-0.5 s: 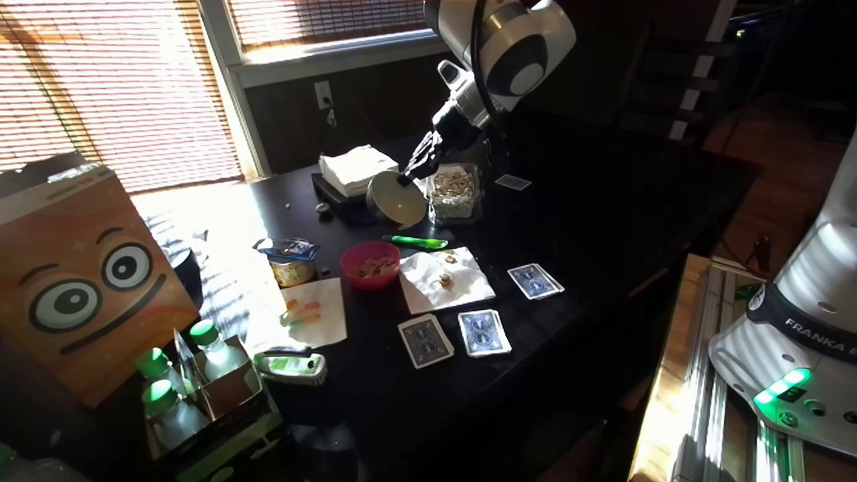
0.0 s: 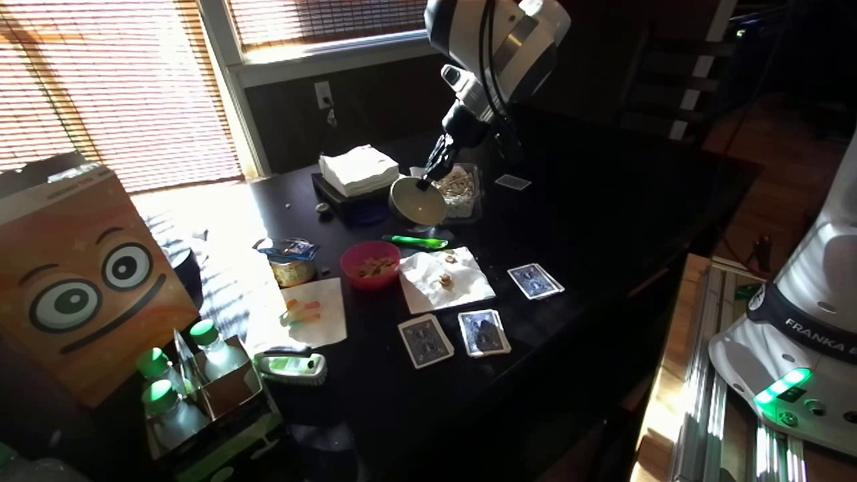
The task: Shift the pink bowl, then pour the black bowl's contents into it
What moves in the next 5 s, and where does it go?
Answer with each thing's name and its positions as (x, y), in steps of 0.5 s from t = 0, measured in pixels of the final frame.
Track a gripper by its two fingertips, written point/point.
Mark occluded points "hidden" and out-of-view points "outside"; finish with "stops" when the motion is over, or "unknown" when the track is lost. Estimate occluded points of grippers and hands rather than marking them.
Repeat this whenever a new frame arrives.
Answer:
black bowl with cream interior: (418, 204) (435, 210) (452, 216) (464, 220) (477, 224) (483, 232) stops
gripper: (421, 186)/(421, 188) (447, 197)/(447, 199) (450, 198)/(450, 200) (463, 204)/(463, 206) (472, 205)/(473, 207) (477, 214)/(478, 215) stops

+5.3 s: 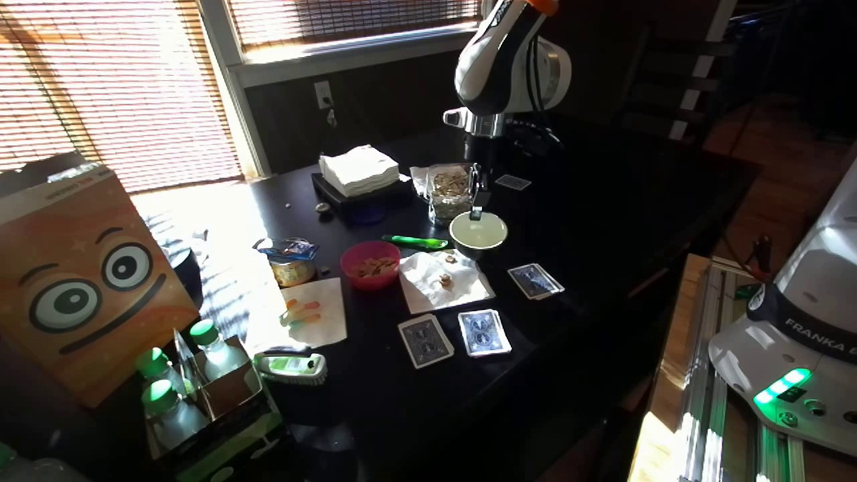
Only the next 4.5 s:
gripper: (474, 217)/(475, 218) (475, 217)/(475, 218) (476, 218)/(477, 220) (476, 218)/(477, 220) (474, 216)/(474, 217) (473, 215)/(473, 217) (473, 215)/(473, 218) (474, 208)/(473, 221) (476, 201)/(469, 218) (491, 210)/(479, 228)

